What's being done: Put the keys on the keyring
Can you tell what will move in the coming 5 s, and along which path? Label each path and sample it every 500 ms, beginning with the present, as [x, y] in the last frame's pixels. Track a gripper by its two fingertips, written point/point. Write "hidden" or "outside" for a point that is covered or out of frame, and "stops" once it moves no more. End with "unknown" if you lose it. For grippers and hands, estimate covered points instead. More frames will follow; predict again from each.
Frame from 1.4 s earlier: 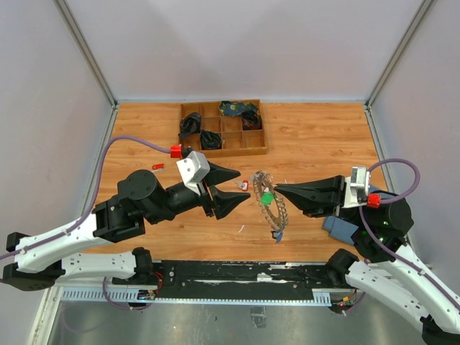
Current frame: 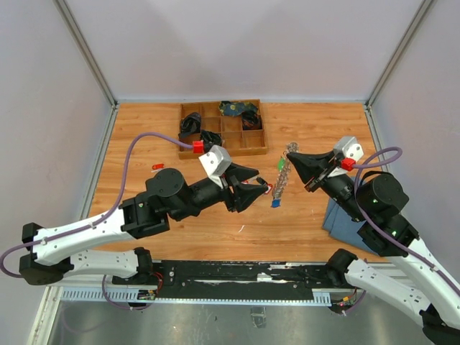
large metal keyring with clips: [284, 172] [285, 173] [286, 173] [286, 174] [287, 174] [287, 175] [286, 177] [285, 178] [283, 179] stops
robot's left gripper: [259, 172]/[268, 186] [269, 177]/[279, 189] [275, 182]/[279, 187] [276, 184]/[276, 184] [268, 180]/[274, 188] [271, 178]/[279, 189] [276, 186]/[277, 187] [277, 189]/[277, 189] [269, 185]/[269, 185] [259, 194]/[259, 194] [249, 201]/[249, 201]
robot's right gripper: [287, 152]/[287, 152] [288, 152]/[288, 152] [289, 152]/[289, 152] [289, 153]/[290, 153] [291, 153]/[291, 153] [291, 154]/[291, 153] [291, 154]/[291, 154] [291, 157]/[296, 152] [291, 179]/[298, 169] [269, 198]/[270, 188] [259, 211]/[258, 201]

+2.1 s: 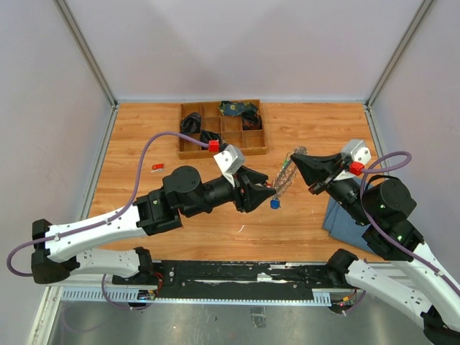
large metal keyring with clips: [287, 175] [286, 176] [285, 177] [284, 178] [283, 180] [282, 181] [281, 182] [280, 183] [279, 184] stops
robot's left gripper: [268, 177]/[276, 189] [274, 182]/[277, 187] [277, 187]/[277, 188] [274, 187]/[274, 188] [267, 189]/[267, 189] [255, 196]/[255, 196] [249, 201]/[249, 202] [249, 201]/[249, 202] [249, 201]/[249, 201] [249, 200]/[249, 201] [234, 183]/[237, 195]
robot's right gripper: [291, 153]/[291, 153] [291, 154]/[291, 154] [291, 154]/[291, 154] [293, 161]/[302, 153] [281, 188]/[286, 176] [263, 207]/[263, 198] [257, 209]/[257, 200] [252, 205]/[252, 198] [250, 204]/[250, 200] [250, 202]/[250, 202] [256, 197]/[256, 197]

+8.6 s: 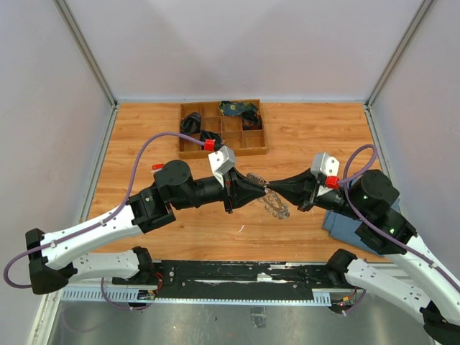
large metal keyring with clips: [269, 196] [268, 196] [267, 196] [266, 197] [265, 197] [264, 197] [263, 198] [263, 198] stops
robot's left gripper: [265, 191]/[266, 193] [264, 190]/[265, 193] [263, 190]/[265, 194] [254, 180]/[258, 189] [251, 176]/[255, 185] [253, 174]/[257, 181] [248, 171]/[253, 178] [245, 172]/[249, 178] [244, 172]/[248, 177] [248, 175]/[252, 179] [249, 175]/[254, 180]
robot's right gripper: [267, 182]/[267, 182] [269, 175]/[269, 175] [270, 174]/[270, 173] [266, 182]/[266, 182] [266, 189]/[266, 188] [265, 182]/[265, 182] [261, 176]/[261, 176] [258, 174]/[258, 174] stops

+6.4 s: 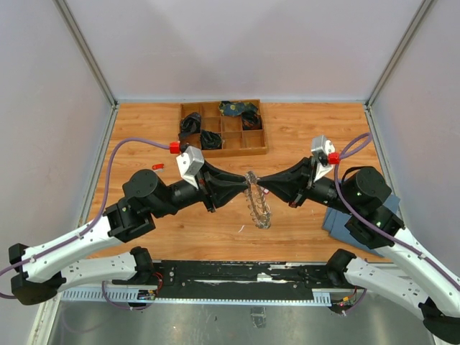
large metal keyring with clips: [257, 201] [256, 204] [255, 208] [254, 211] [253, 215] [253, 216] [253, 217] [254, 218] [257, 218] [263, 218] [264, 221]
robot's left gripper: [246, 179]/[248, 184] [251, 185]/[254, 195] [257, 187]/[258, 194] [258, 193]/[258, 193] [254, 195]/[254, 195] [254, 194]/[254, 194] [254, 196]/[254, 196] [254, 195]/[254, 197] [251, 189]/[252, 199] [261, 193]/[262, 204] [263, 198]/[264, 207]
robot's right gripper: [258, 179]/[258, 179] [258, 186]/[258, 185] [258, 188]/[258, 188] [261, 189]/[261, 185] [270, 194]/[271, 186] [261, 197]/[262, 189] [256, 197]/[256, 192] [255, 196]/[255, 195] [263, 197]/[263, 197] [266, 201]/[267, 201] [268, 200]/[268, 200]

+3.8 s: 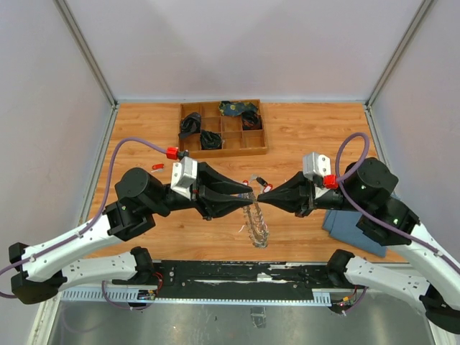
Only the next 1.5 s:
large metal keyring with clips: [254, 218] [260, 218] [264, 219] [265, 222]
robot's left gripper: [252, 190]/[253, 200] [255, 189]/[257, 200] [262, 196]/[263, 207] [265, 199]/[266, 208]
robot's right gripper: [257, 197]/[257, 196] [266, 201]/[266, 201] stops

